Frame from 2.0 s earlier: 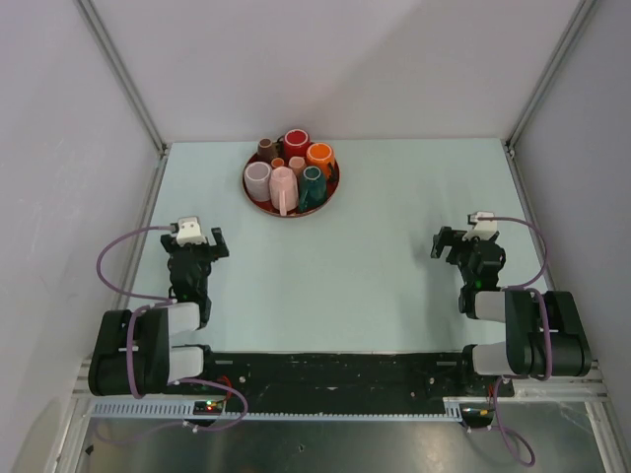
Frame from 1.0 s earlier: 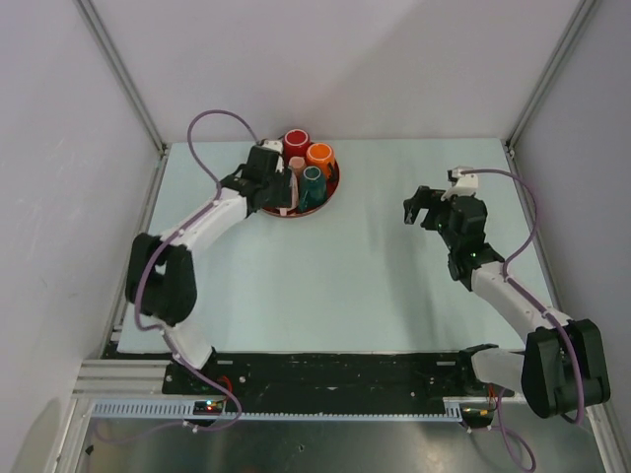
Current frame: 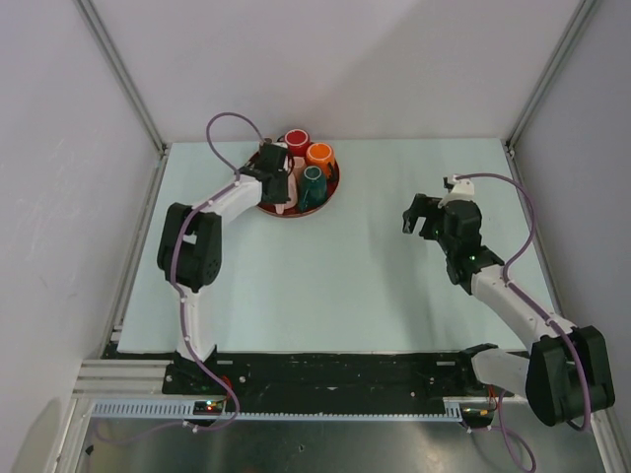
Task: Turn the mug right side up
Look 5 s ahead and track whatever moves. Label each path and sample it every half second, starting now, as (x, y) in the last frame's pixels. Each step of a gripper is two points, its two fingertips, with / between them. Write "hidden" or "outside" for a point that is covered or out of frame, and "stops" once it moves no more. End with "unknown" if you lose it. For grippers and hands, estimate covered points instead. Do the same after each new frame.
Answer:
large pink mug: (283, 188) (273, 169) (300, 146) (330, 146) (445, 131) (474, 176) stops
dark green mug: (313, 187) (313, 187) (313, 187) (313, 187) (313, 187) (313, 187) (313, 187) (313, 187) (315, 186) (315, 184) (328, 140)
robot's left gripper: (278, 200)/(281, 200) (269, 182)/(272, 181) (295, 164)/(297, 163) (312, 170)/(314, 169) (277, 170)/(305, 174) (270, 175)/(298, 184) (273, 181)/(299, 192) (295, 193)/(310, 204) (304, 194)/(308, 197) (306, 194)/(308, 195) (316, 151)/(318, 151)
robot's right gripper: (405, 213)/(436, 216) (361, 195)/(389, 192) (313, 169)/(328, 168) (320, 158)/(320, 158) (433, 128)/(435, 128) (465, 185)/(467, 185) (453, 177)/(476, 177) (458, 144)/(492, 145) (442, 161)/(476, 158) (425, 148)/(460, 145) (354, 162)/(373, 165)

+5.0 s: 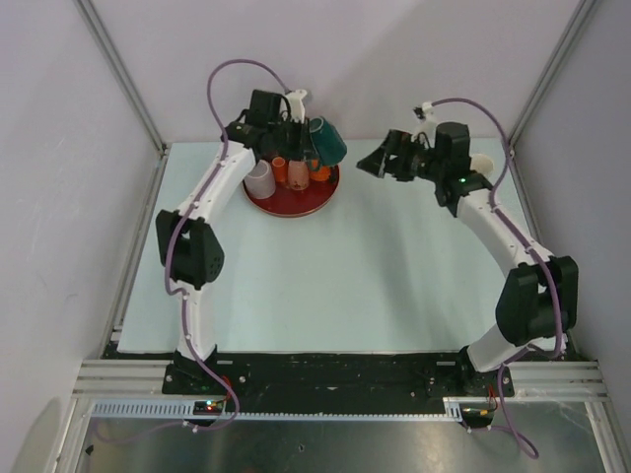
dark green mug: (327, 142) (337, 115) (344, 124) (406, 163) (425, 182) stops
pale lilac mug: (258, 181) (258, 181) (258, 181) (258, 181) (259, 181) (260, 181) (260, 181) (260, 182) (262, 185) (267, 191) (272, 186)
robot's left gripper: (315, 156)/(317, 156) (328, 136)/(329, 135) (325, 152)/(341, 148) (279, 156)/(308, 164) (274, 165)/(302, 176) (249, 161)/(278, 172) (246, 170)/(274, 172) (249, 174)/(276, 174) (252, 176)/(276, 176) (256, 182)/(281, 183) (261, 177)/(285, 177)
robot's right gripper: (359, 164)/(380, 166) (344, 134)/(350, 140) (345, 126)/(346, 126) (403, 148)/(405, 148) (414, 186)/(417, 186) (401, 179)/(430, 178) (400, 168)/(432, 166) (399, 174)/(431, 171) (400, 172)/(433, 168) (353, 184)/(381, 181) (319, 186)/(339, 189)

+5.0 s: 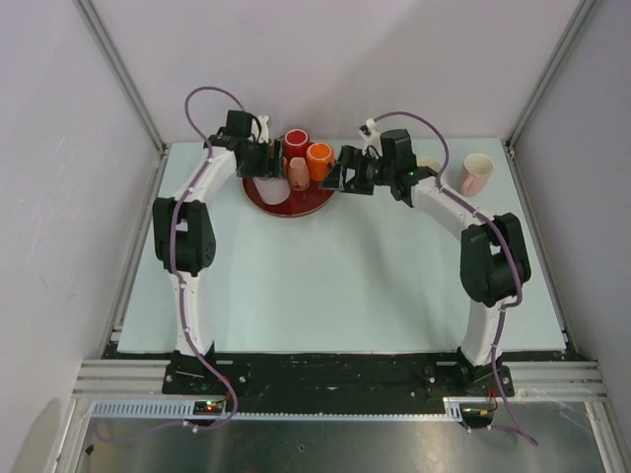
pale lilac mug: (272, 186) (279, 155) (292, 148) (304, 141) (323, 144) (370, 157) (465, 176) (491, 198) (508, 213) stops
robot's left gripper: (261, 177)/(285, 177) (264, 143)/(288, 141) (279, 137)/(300, 133) (291, 133)/(306, 126) (307, 138)/(318, 134) (275, 116)/(290, 107) (248, 138)/(275, 137) (241, 150)/(270, 152) (242, 160)/(271, 167) (284, 144)/(308, 159) (290, 162)/(310, 171)
robot's right gripper: (320, 186)/(340, 189) (303, 171)/(315, 179) (299, 145)/(303, 152) (307, 138)/(307, 138) (325, 145)/(325, 145) (345, 155)/(345, 155) (447, 166)/(449, 166) (499, 215)/(501, 215) (493, 200)/(504, 205) (494, 187)/(523, 200) (489, 196)/(519, 209)

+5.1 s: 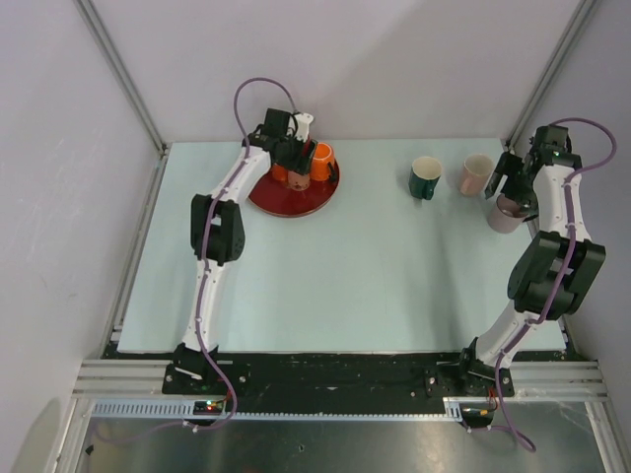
small salmon mug: (298, 173) (298, 176) (300, 154) (312, 118) (343, 126) (389, 146) (437, 219) (443, 227) stops
robot's left gripper: (292, 163)/(311, 171) (296, 167)/(307, 171) (287, 144)/(300, 147) (299, 104)/(311, 105) (309, 107)/(319, 106) (262, 132)/(291, 135) (247, 147)/(276, 157) (258, 159)/(281, 174) (307, 157)/(312, 186) (333, 151)/(319, 171) (336, 162)/(323, 176)
robot's right gripper: (489, 197)/(519, 210) (490, 188)/(521, 201) (370, 178)/(396, 176) (327, 134)/(338, 137) (324, 118)/(324, 118) (381, 146)/(383, 146) (428, 230)/(430, 230) (431, 226)/(439, 227) (426, 224)/(448, 225) stops

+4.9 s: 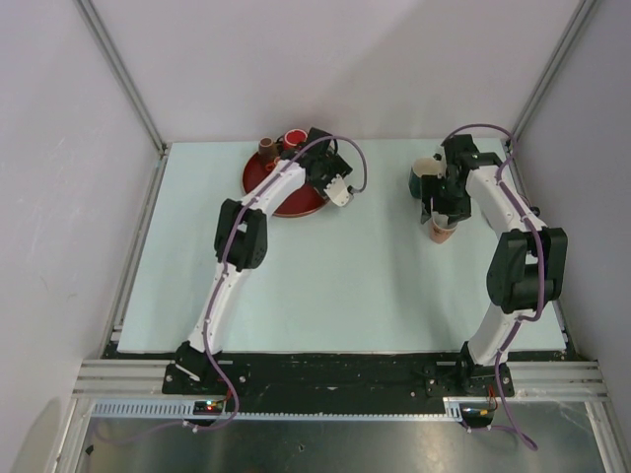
large orange mug: hidden (318, 160) (318, 160) (320, 160) (327, 150) (337, 146) (362, 159) (420, 136) (445, 139) (447, 151) (454, 161)
robot's left gripper: (336, 160)/(322, 176) (331, 171)/(325, 177) (329, 171)/(328, 172) (332, 150)/(332, 152) (327, 118)/(328, 119) (346, 125)/(347, 126) (323, 98)/(345, 117) (270, 122)/(299, 139) (262, 141)/(290, 158) (256, 142)/(285, 159) (256, 142)/(284, 158)
robot's right gripper: (423, 221)/(448, 222) (423, 221)/(447, 222) (424, 216)/(448, 217) (428, 196)/(454, 197) (369, 174)/(393, 169) (337, 153)/(346, 150) (351, 160)/(352, 160) (403, 139)/(404, 139) (444, 136)/(446, 136) (435, 152)/(436, 152) (442, 154)/(449, 155)

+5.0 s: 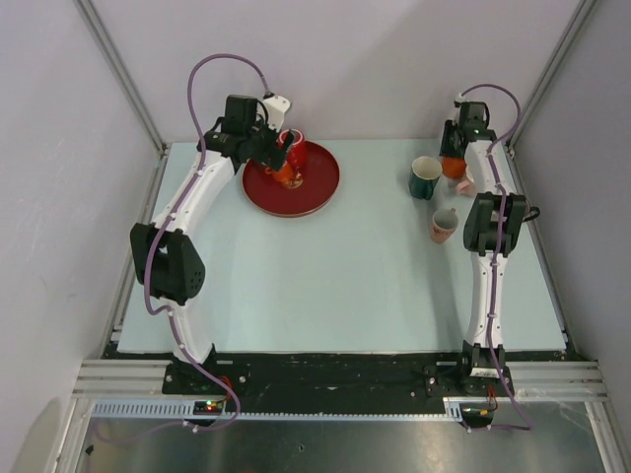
tiny orange mug: (281, 169) (281, 169) (281, 169) (281, 170) (283, 171) hidden hidden (295, 188) (311, 177) (312, 179) (315, 183)
robot's left gripper: (256, 142)/(284, 158) (255, 142)/(283, 159) (258, 146)/(285, 164) (267, 157)/(286, 175) (277, 154)/(284, 177) (281, 176)/(284, 197) (282, 163)/(297, 185) (283, 186)/(289, 196) (293, 181)/(295, 184) (295, 167)/(300, 183) (303, 181)/(304, 188)
robot's right gripper: (441, 153)/(449, 154) (443, 148)/(459, 150) (448, 133)/(469, 136) (436, 121)/(468, 121) (426, 159)/(459, 155) (429, 164)/(463, 160) (426, 170)/(460, 166) (425, 174)/(459, 169) (402, 180)/(434, 172) (400, 184)/(432, 175) (405, 183)/(437, 174)

